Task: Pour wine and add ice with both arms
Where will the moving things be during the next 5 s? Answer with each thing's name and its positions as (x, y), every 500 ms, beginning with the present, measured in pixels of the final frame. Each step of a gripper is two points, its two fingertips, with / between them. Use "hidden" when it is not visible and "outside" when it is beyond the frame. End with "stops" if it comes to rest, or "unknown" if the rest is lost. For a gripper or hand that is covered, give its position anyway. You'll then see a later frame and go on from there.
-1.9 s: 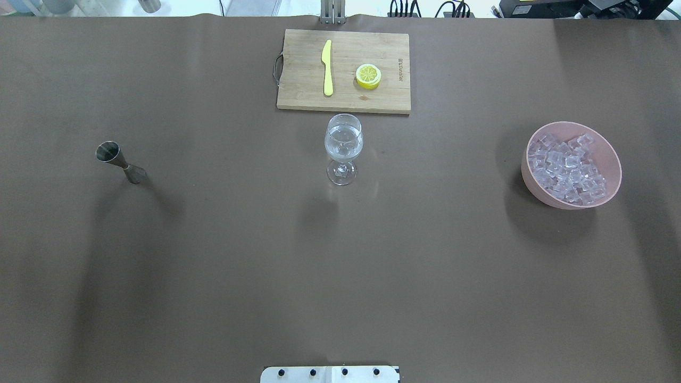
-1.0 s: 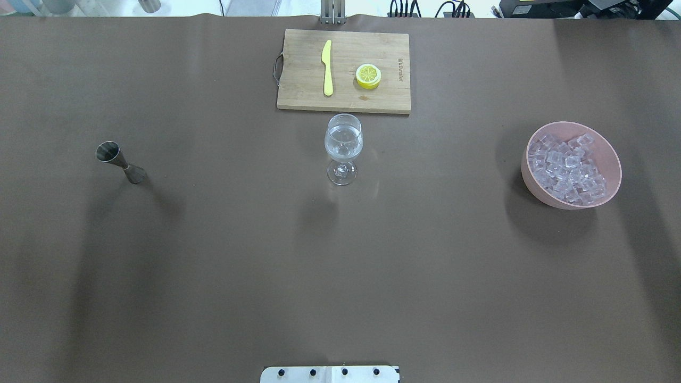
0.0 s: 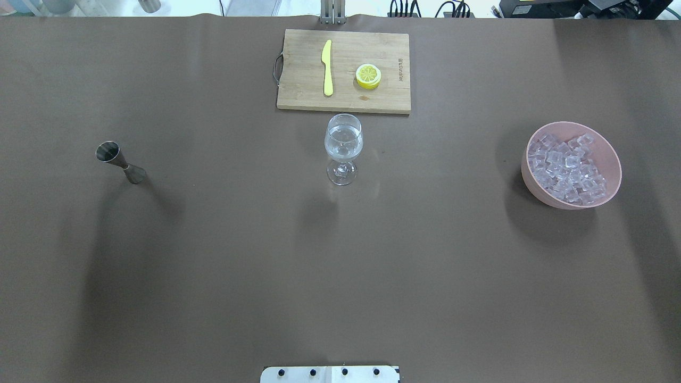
robot's left gripper: outside outside (38, 107)/(77, 115) (73, 135)/(118, 145) (82, 162)/(124, 166) (92, 163)/(129, 164) (110, 162)/(146, 162) (117, 165)/(151, 165) (114, 163)/(148, 163) (108, 157)/(142, 157) (105, 155)/(139, 154)

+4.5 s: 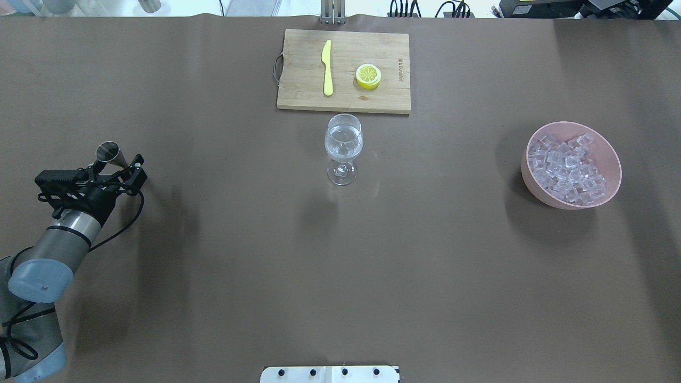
steel jigger: (120, 163) (120, 163) (120, 163) (120, 163) (119, 160) (118, 156) (138, 148) (194, 142) (247, 164) (285, 158) (308, 145)
robot's left gripper: (108, 156)/(142, 156) (105, 155)/(138, 154) (113, 151)/(143, 152) (119, 150)/(141, 151) (121, 150)/(138, 151) (126, 150)/(134, 150) (143, 138)/(151, 139) (207, 135)/(215, 138) (261, 166)/(267, 171) (301, 163)/(307, 169) (316, 143)/(322, 150)

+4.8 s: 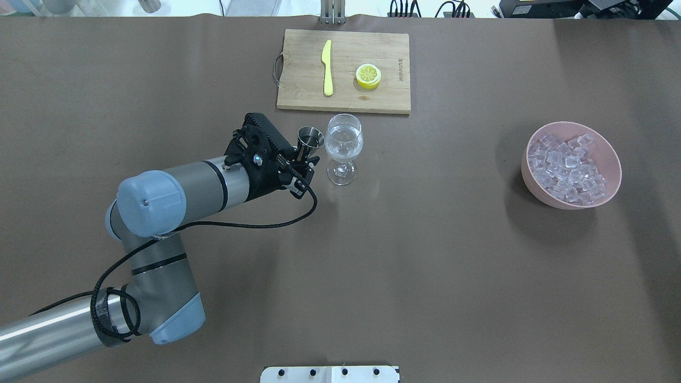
steel jigger: (306, 148) (310, 139) (314, 133) (316, 132) (317, 133) (318, 134) (317, 133) (315, 130) (311, 126) (311, 122) hidden
robot's left gripper: (313, 151)/(319, 158) (318, 136)/(324, 144) (314, 135)/(320, 143) (314, 133)/(320, 142) (313, 132)/(319, 141) (314, 132)/(320, 140) (312, 132)/(317, 140) (309, 130)/(314, 138) (301, 124)/(306, 132) (299, 117)/(304, 126) (291, 109)/(296, 118)

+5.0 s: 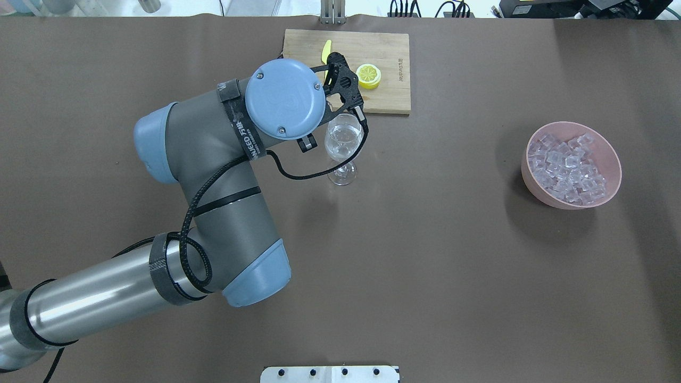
steel jigger: hidden hidden hidden hidden hidden hidden hidden (224, 133) (156, 141) (121, 133) (115, 139)
robot's left gripper: (292, 110)/(296, 119) (293, 113)/(297, 123) (300, 122)/(304, 132) (303, 122)/(306, 132) (307, 120)/(310, 130) (303, 115)/(307, 125) (275, 117)/(279, 126) (238, 134)/(245, 140) (164, 137)/(171, 140) (135, 126)/(143, 126) (127, 131)/(135, 130)

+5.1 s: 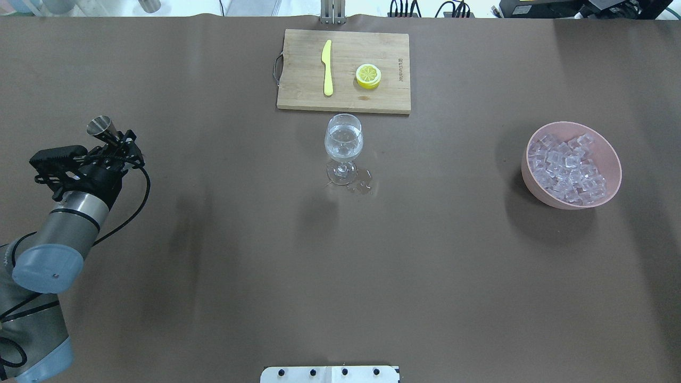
steel jigger: (114, 140) (105, 141) (72, 128) (73, 133) (75, 139) (77, 146) stops
robot's left gripper: (125, 133)/(133, 132) (111, 137)/(120, 135) (75, 126)/(84, 123) (73, 132)/(82, 129) (74, 135)/(82, 132) (72, 141)/(86, 136) (67, 147)/(95, 137) (54, 147)/(96, 135) (32, 138)/(80, 133) (32, 147)/(80, 154) outside

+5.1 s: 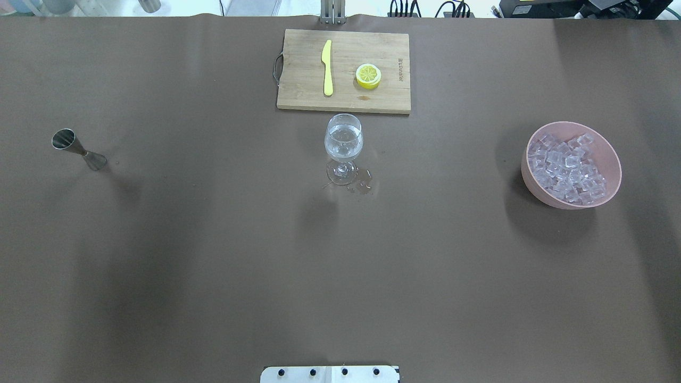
clear ice cube: (569, 162) (569, 162) (569, 162) (569, 162) (569, 162) (568, 162) (567, 163) (564, 163) (550, 153) (471, 129) (403, 120)
robot's right gripper: outside outside outside (657, 148)/outside (577, 150)/(622, 152) (552, 155)/(591, 155) (560, 159)/(588, 159) (568, 159)/(582, 159) (551, 147)/(563, 147) (473, 111)/(484, 112) (396, 117)/(408, 119)

